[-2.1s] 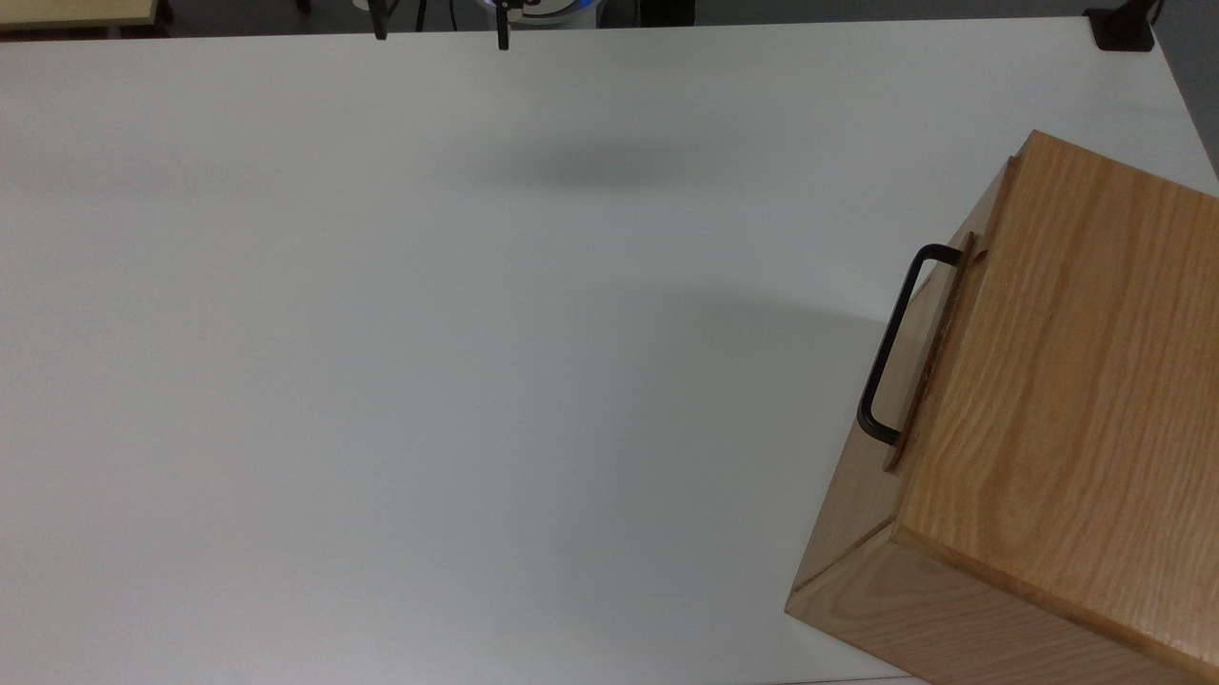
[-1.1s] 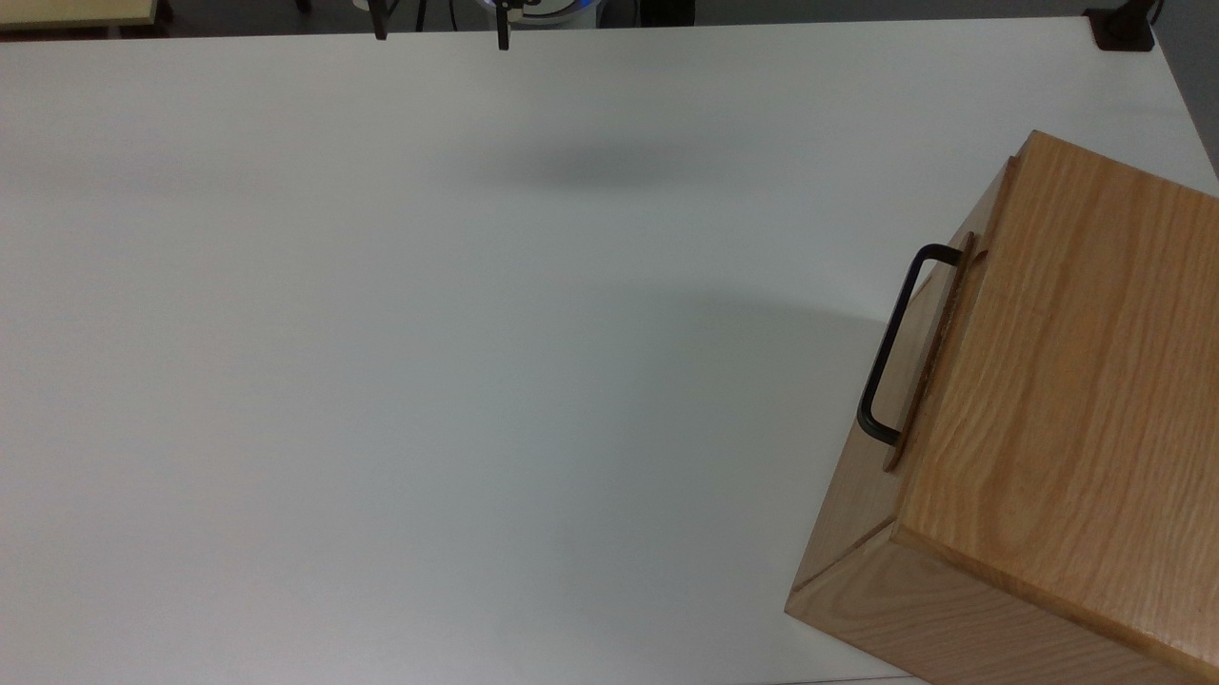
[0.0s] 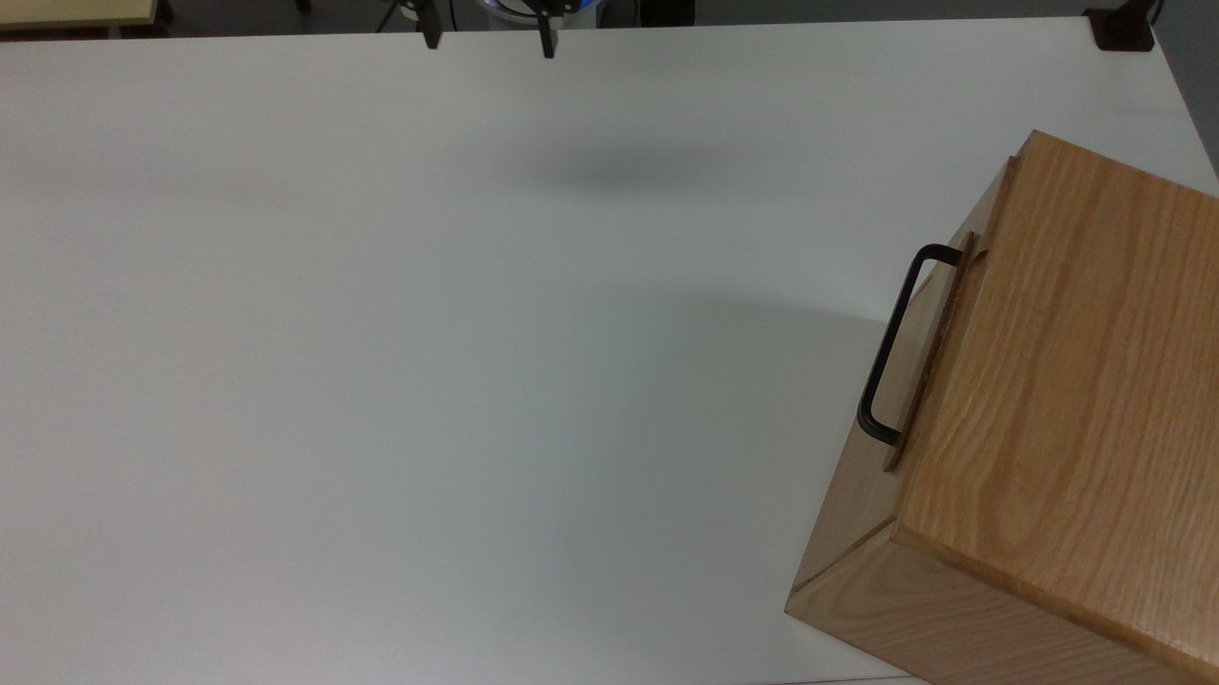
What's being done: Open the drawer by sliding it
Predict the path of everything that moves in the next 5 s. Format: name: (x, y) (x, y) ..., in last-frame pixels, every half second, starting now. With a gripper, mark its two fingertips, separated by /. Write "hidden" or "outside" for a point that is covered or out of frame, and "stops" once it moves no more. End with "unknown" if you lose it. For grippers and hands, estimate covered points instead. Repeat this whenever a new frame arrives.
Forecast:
gripper: (442, 45)/(549, 53) (577, 162)/(655, 162) (734, 264)/(784, 261) (795, 301)/(846, 298) (821, 310)/(873, 307) (844, 311)/(896, 307) (873, 317)/(905, 314) (870, 334)/(916, 333) (887, 345)/(889, 345) (838, 348)/(840, 348) (809, 349)/(827, 349)

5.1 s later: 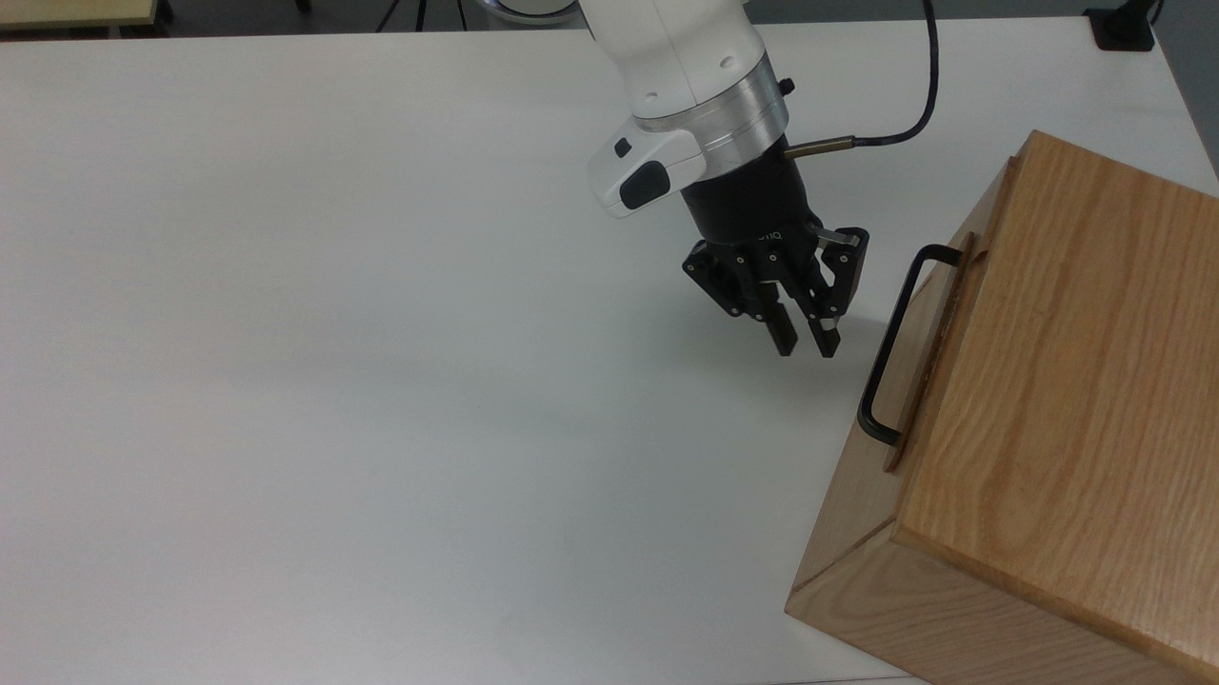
wooden drawer with black handle: (1124, 434) (1124, 434) (1124, 434) (1120, 432) (1093, 422) (1073, 419) (1029, 404) (967, 378) (901, 352) (837, 328) (797, 311)
gripper: (796, 349)/(831, 350) (798, 335)/(875, 333) (845, 317)/(925, 311) (864, 329)/(919, 326) (874, 334)/(889, 333) (852, 338)/(867, 338) (806, 325)/(821, 325) (747, 301)/(761, 300) (682, 272)/(696, 271) (622, 251)/(636, 250) (568, 231)/(584, 230)

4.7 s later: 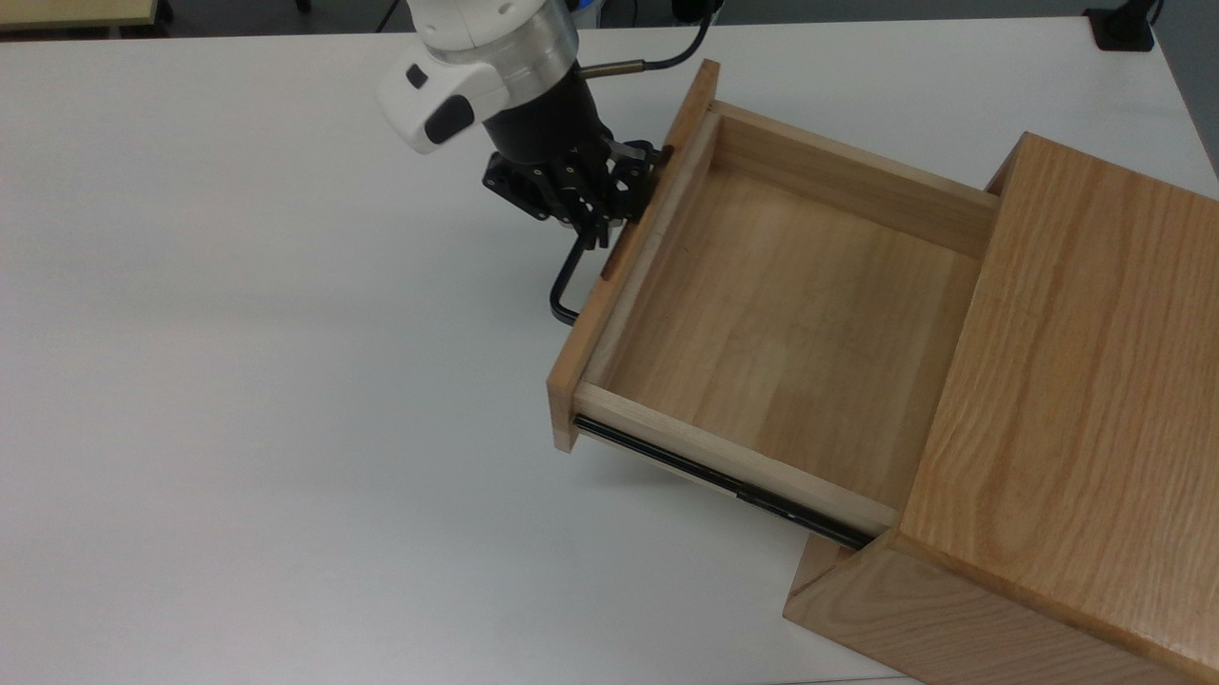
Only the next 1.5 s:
wooden drawer with black handle: (813, 320) (787, 306) stops
gripper: (596, 243)/(610, 243) (540, 219)/(572, 218) (449, 159)/(555, 158) (363, 20)/(473, 46)

